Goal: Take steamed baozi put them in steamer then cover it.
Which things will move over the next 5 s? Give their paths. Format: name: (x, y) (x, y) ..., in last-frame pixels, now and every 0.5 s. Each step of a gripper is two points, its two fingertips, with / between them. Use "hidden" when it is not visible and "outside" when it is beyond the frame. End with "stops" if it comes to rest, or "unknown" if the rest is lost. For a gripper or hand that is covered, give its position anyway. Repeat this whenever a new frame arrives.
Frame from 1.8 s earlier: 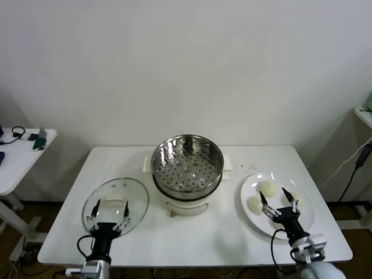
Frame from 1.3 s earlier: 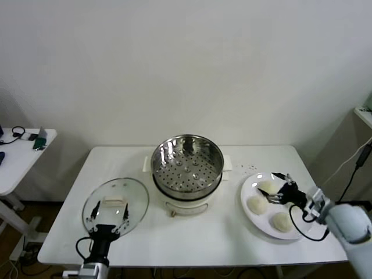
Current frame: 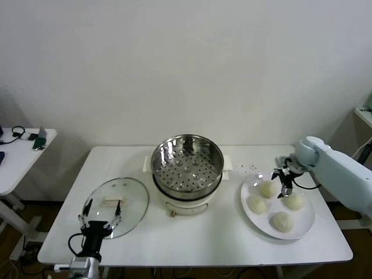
white baozi: (268, 188) (268, 188) (267, 187) (265, 174) (239, 141) (219, 142) (199, 150) (188, 156) stops
robot's right gripper: (270, 179)/(276, 197) (267, 180)/(273, 197) (267, 181)/(272, 195) (258, 158)/(265, 171) (226, 128)/(238, 140) (192, 133)/(208, 140) (181, 149)/(198, 152) (180, 155)/(199, 157) (182, 149)/(202, 151) (206, 136)/(224, 147) (247, 159)/(256, 178)

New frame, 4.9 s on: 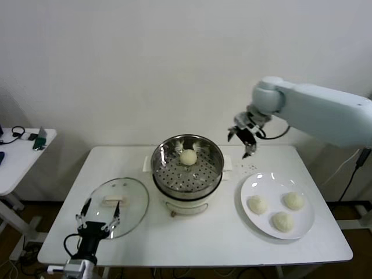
white baozi: (257, 204) (257, 204) (257, 204) (257, 204) (257, 202) (244, 184) (222, 157) (196, 146) (181, 161) (174, 170) (174, 170)
robot's left gripper: (91, 199)/(118, 202) (89, 201)/(117, 205) (89, 204)/(116, 208) (89, 206)/(116, 209) (89, 206)/(116, 209) (91, 205)/(118, 208) (96, 203)/(123, 208) (96, 206)/(123, 210) (94, 211)/(121, 215) stops
robot's right gripper: (241, 151)/(252, 170) (258, 182)/(265, 203) (259, 195)/(265, 214) (257, 196)/(262, 215) (258, 196)/(261, 211) (256, 168)/(258, 183) (227, 135)/(229, 150) (192, 144)/(194, 160) (177, 160)/(180, 175) (175, 161)/(179, 180) (189, 149)/(195, 168)

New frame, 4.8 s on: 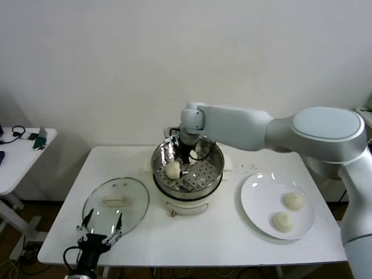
white baozi: (282, 221) (282, 221) (282, 221) (282, 221) (282, 221) (282, 221) (274, 197) (247, 157) (211, 152) (196, 168) (190, 180)
robot's right gripper: (179, 156)/(185, 175) (215, 149)/(222, 169) (261, 183)/(270, 203) (278, 206)/(288, 227) (280, 212)/(290, 233) (281, 213)/(289, 230) (270, 188)/(280, 204) (237, 144)/(253, 156) (198, 150)/(216, 155) (186, 173)/(205, 173) (181, 182)/(200, 181)

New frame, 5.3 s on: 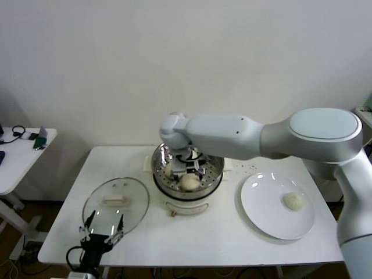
white baozi: (294, 201) (294, 201) (294, 201) (294, 201) (294, 201) (294, 201) (293, 200) (292, 198) (259, 171) (225, 145) (212, 151)
robot's left gripper: (95, 211)/(122, 214) (95, 208)/(122, 212) (96, 205)/(123, 208) (90, 204)/(118, 207) (90, 207)/(118, 210) (91, 207)/(119, 210) (91, 208)/(119, 211) (91, 209)/(119, 212) (96, 209)/(124, 213) (101, 206)/(129, 212) (101, 202)/(129, 207)
robot's right gripper: (180, 181)/(202, 180) (187, 161)/(209, 164) (228, 143)/(242, 160) (271, 165)/(279, 184) (288, 187)/(295, 206) (294, 192)/(301, 211) (292, 193)/(298, 210) (291, 190)/(296, 206) (267, 155)/(270, 171) (225, 135)/(227, 150) (207, 145)/(210, 160)

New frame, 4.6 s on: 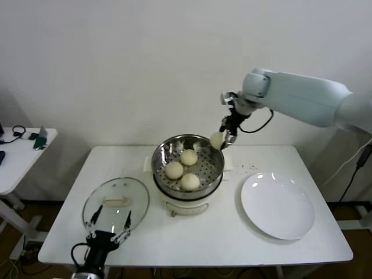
white baozi: (218, 140) (210, 154) (204, 165) stops
robot's left gripper: (102, 206)/(129, 211) (101, 201)/(129, 207) (100, 202)/(127, 208) (100, 203)/(127, 208) (101, 201)/(128, 207) (99, 196)/(126, 202) (98, 190)/(126, 195) (89, 185)/(117, 193) (101, 185)/(115, 200) (114, 191)/(119, 206) (114, 189)/(117, 203)
robot's right gripper: (218, 135)/(220, 150) (206, 149)/(209, 163) (206, 160)/(209, 174) (205, 156)/(208, 174) (208, 142)/(210, 160) (213, 128)/(209, 147) (232, 123)/(220, 139) (251, 134)/(234, 146) (273, 155)/(253, 163) (291, 176)/(270, 180) (300, 185)/(277, 188)

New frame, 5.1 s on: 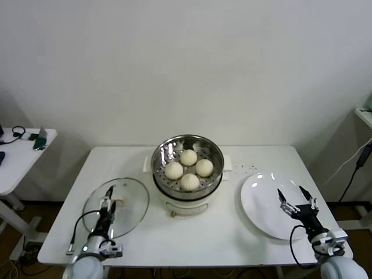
glass lid with cream handle: (116, 208) (116, 208) (116, 208) (111, 205) (99, 197) (98, 178) (139, 163) (177, 161) (192, 162) (189, 163) (187, 164)
robot's left gripper: (113, 188)/(116, 202) (112, 182)/(116, 196) (115, 183)/(117, 192) (114, 186)/(115, 188) (100, 178)/(100, 180) (91, 154)/(91, 155) (135, 137)/(135, 139) (181, 134)/(181, 136) (195, 138)/(195, 140) (191, 138)/(191, 140) (189, 141)/(189, 143)
robot's right gripper: (301, 186)/(278, 188) (305, 192)/(283, 194) (304, 194)/(282, 196) (304, 195)/(281, 196) (305, 193)/(283, 195) (299, 188)/(277, 191) (290, 184)/(269, 188) (294, 185)/(272, 189) (298, 189)/(276, 192) stops

